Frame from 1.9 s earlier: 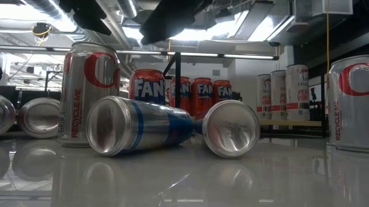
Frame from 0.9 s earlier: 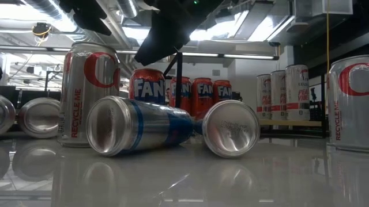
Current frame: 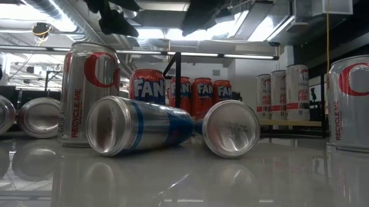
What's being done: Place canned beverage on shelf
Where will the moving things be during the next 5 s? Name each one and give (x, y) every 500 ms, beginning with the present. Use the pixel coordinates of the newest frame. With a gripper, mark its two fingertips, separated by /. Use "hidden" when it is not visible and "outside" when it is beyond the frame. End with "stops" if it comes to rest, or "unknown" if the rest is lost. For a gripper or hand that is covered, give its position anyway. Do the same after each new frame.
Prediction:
orange Fanta can: (147, 104) (147, 104) (147, 104) (147, 104) (147, 104) (147, 96) (146, 82) (145, 69) (179, 19) (210, 18) (208, 61)
robot's left gripper: (140, 36)/(139, 13) (143, 51)/(149, 34) (141, 60)/(149, 52) (144, 85)/(155, 82) (144, 91)/(155, 84) (146, 104)/(157, 98) (148, 98)/(155, 93) (149, 71)/(154, 58) (189, 1)/outside (203, 20)/(210, 4) (207, 65)/(214, 56)
robot's right gripper: (182, 32)/(183, 38) (212, 28)/(210, 37) (221, 33)/(219, 42) (220, 33)/(219, 41) (220, 33)/(219, 42) (220, 33)/(219, 41) (221, 32)/(219, 41) (225, 23)/(221, 35) outside/(242, 12) stops

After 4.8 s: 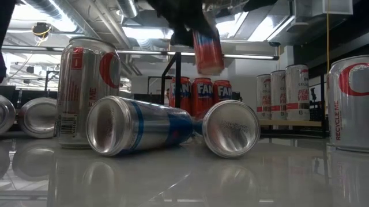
orange Fanta can: (208, 46) (209, 84) (209, 93) (209, 93) (210, 96) (210, 96) (210, 96) (210, 96) (210, 96) (206, 96) (200, 96)
robot's left gripper: (205, 49)/(212, 38) (208, 81)/(216, 74) (208, 85)/(216, 80) (208, 85)/(216, 80) (206, 83)/(217, 76) (206, 60)/(215, 50) (173, 17)/(177, 3) (140, 38)/(141, 21) (143, 51)/(145, 35) stops
robot's right gripper: outside/(244, 11) outside/(244, 11) outside/(244, 11) outside/(244, 11) outside/(244, 11) outside/(244, 11) outside/(244, 13) (242, 42)/(240, 51) (227, 78)/(233, 82) (224, 105)/(233, 104) (211, 97)/(222, 99)

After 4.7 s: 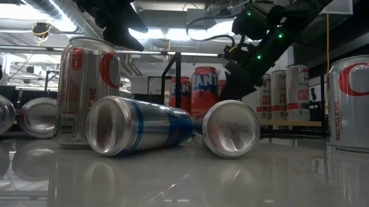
orange Fanta can: (204, 96) (198, 96) (195, 96) (192, 96) (185, 97) (183, 97) stops
robot's left gripper: (144, 50)/(147, 34) (144, 50)/(148, 34) (144, 50)/(148, 34) (144, 50)/(148, 33) (144, 50)/(148, 33) (144, 50)/(148, 33) (140, 53)/(149, 32) (48, 58)/(84, 46) (35, 79)/(78, 76) (30, 105)/(75, 101) (29, 131)/(75, 122)
robot's right gripper: (219, 102)/(229, 102) (211, 99)/(222, 100) (215, 95)/(224, 98) (203, 101)/(215, 101) (196, 101)/(209, 100) (195, 101)/(207, 102) (201, 82)/(211, 87) (204, 64)/(212, 72) stops

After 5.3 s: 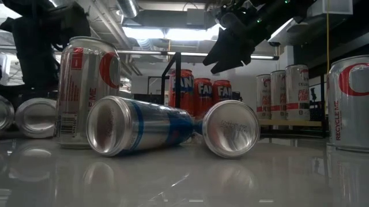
orange Fanta can: (43, 118) hidden (110, 87) hidden hidden hidden (122, 103) (125, 106) (127, 107) stops
robot's left gripper: (35, 134)/(77, 125) (72, 125)/(98, 115) (115, 83)/(131, 74) (119, 87)/(137, 81) (119, 97)/(138, 94) (120, 97)/(140, 94) (121, 91)/(140, 86) (128, 94)/(145, 93) (129, 95)/(146, 94) (129, 96)/(149, 95) (132, 85)/(153, 87)

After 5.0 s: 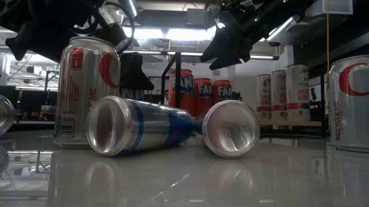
robot's left gripper: (132, 85)/(153, 87) (141, 64)/(162, 71) (159, 34)/(181, 43) outside/(176, 13) outside (120, 19)/outside (114, 39)/(115, 25) (126, 75)/(122, 66) (130, 95)/(117, 93) (131, 95)/(120, 95) (142, 92)/(134, 92)

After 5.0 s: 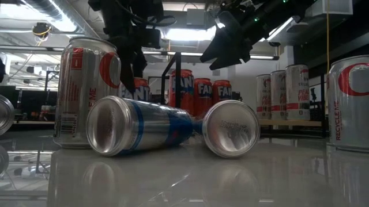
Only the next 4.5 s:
orange Fanta can: (134, 108) (134, 108) (135, 96) (136, 68) (171, 11) (209, 33) (212, 73) (211, 81) (208, 91) (205, 97)
robot's left gripper: (142, 92)/(134, 92) (138, 95)/(131, 95) (136, 95)/(131, 93) (138, 58)/(132, 47) outside (201, 32)/(207, 21) (206, 66)/(211, 61) (204, 72)/(208, 69) (204, 78)/(208, 75) (202, 82)/(205, 81)
robot's right gripper: (201, 61)/(210, 69) (201, 60)/(211, 68) (218, 35)/(225, 46) (224, 28)/(230, 38) (225, 30)/(231, 40) (242, 14)/(246, 25) (246, 23)/(252, 31) (239, 53)/(245, 56) (229, 77)/(237, 77) (228, 93)/(237, 88)

